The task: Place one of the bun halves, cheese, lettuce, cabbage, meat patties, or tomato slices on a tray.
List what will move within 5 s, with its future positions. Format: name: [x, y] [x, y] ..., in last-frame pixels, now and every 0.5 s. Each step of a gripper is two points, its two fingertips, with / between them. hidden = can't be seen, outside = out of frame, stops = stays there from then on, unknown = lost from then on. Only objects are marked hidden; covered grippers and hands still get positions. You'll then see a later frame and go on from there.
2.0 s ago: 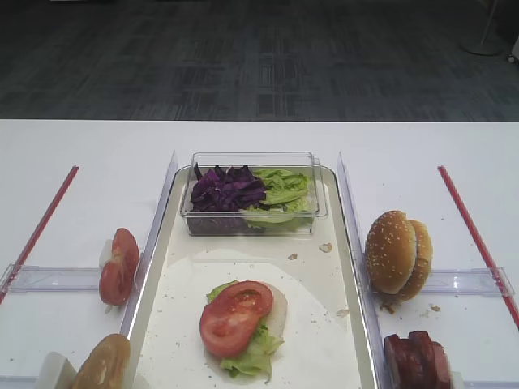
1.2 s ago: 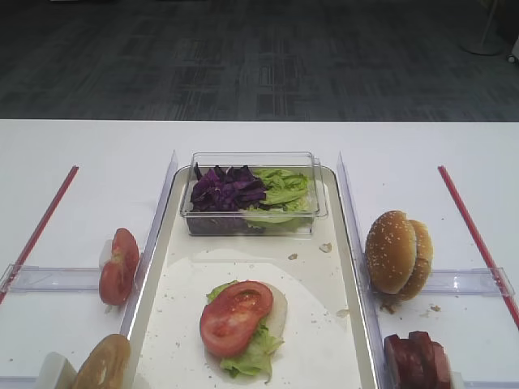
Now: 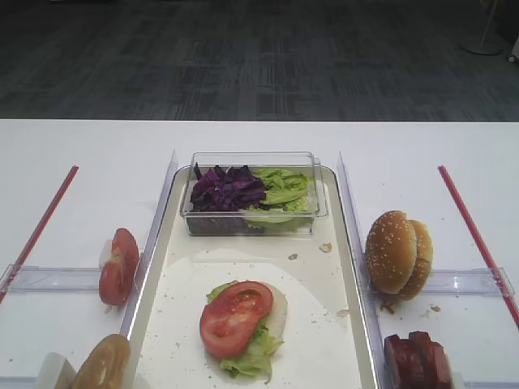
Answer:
robot's right gripper: outside outside outside outside outside outside [507, 345]/outside [463, 375]/[515, 371] outside [377, 371]/[429, 363] [374, 369]/[422, 361]

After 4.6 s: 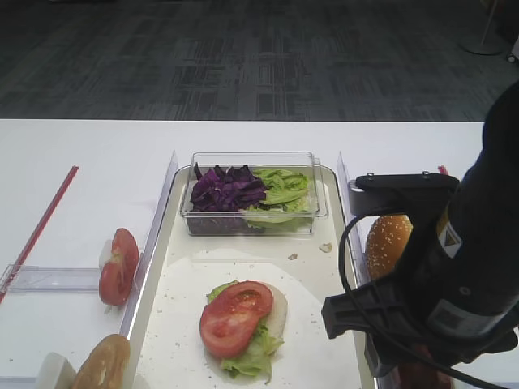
robot's right gripper: [378, 370]/[429, 362] [373, 374]/[420, 366] [363, 376]/[408, 367] [357, 360]/[400, 350] [363, 364]/[407, 355] [361, 371]/[405, 362] [362, 377]/[405, 368] [363, 377]/[406, 367] [370, 373]/[404, 365] [381, 372]/[405, 366] [387, 370]/[405, 365]

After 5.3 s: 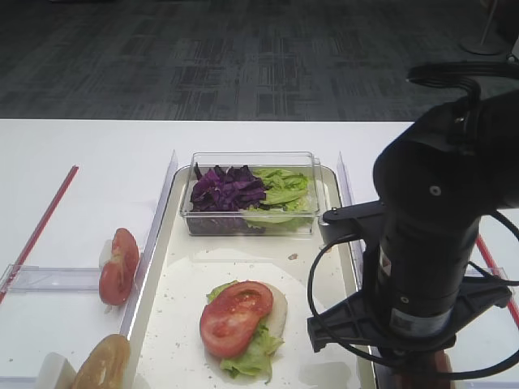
round meat slice: [410, 365] [410, 365] [410, 365] [410, 364] [409, 362] [405, 352] [402, 343] [397, 337] [393, 333] [379, 326] [347, 313]
robot's right gripper: [390, 369]/[405, 365] [391, 369]/[405, 365] [392, 369]/[406, 366] [393, 369]/[407, 365] [398, 365]/[412, 360] [400, 362]/[414, 358] [395, 344]/[409, 340] [393, 333]/[408, 329] [393, 333]/[408, 329] [366, 329]/[380, 325] [334, 323]/[347, 319]

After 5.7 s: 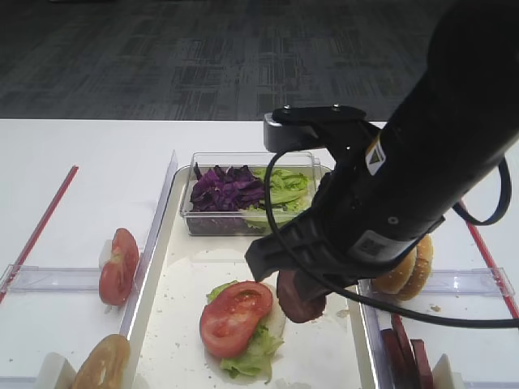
round meat slice: [301, 294] [289, 294] [272, 280] [271, 242] [242, 270] [230, 290] [238, 291] [253, 285] [255, 292] [251, 300] [246, 307]
robot's right gripper: [299, 293]/[312, 288] [288, 293]/[301, 289] [272, 279]/[284, 275] [276, 234]/[286, 234] [246, 266]/[256, 267] [235, 286]/[244, 287] [234, 295]/[242, 297] [268, 271]/[275, 276] [268, 280]/[274, 284] [253, 296]/[260, 299] [252, 298]/[259, 301]

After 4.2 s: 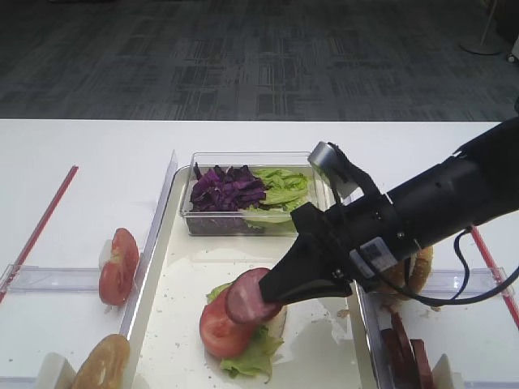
round meat slice: [254, 297] [249, 303] [244, 309] [242, 313] [243, 313] [243, 313] [242, 313] [243, 314] stops
robot's right gripper: [264, 290]/[271, 294] [257, 294]/[264, 297] [250, 297]/[257, 301] [251, 307]/[257, 311] [249, 306]/[258, 311] [244, 302]/[263, 313] [242, 293]/[262, 305] [246, 299]/[267, 311] [249, 304]/[273, 314] [265, 303]/[291, 308] [287, 295]/[316, 292]

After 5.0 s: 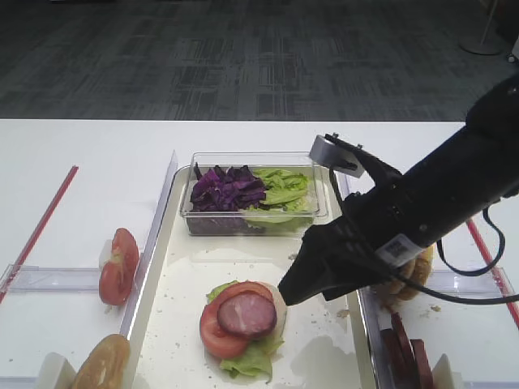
robot's right gripper: [287, 295]/[316, 292] [317, 269]/[349, 260] [369, 249]/[407, 233] [403, 220]/[449, 200] [404, 218]/[451, 198] [434, 207]/[484, 190] [481, 193]/outside outside outside outside outside

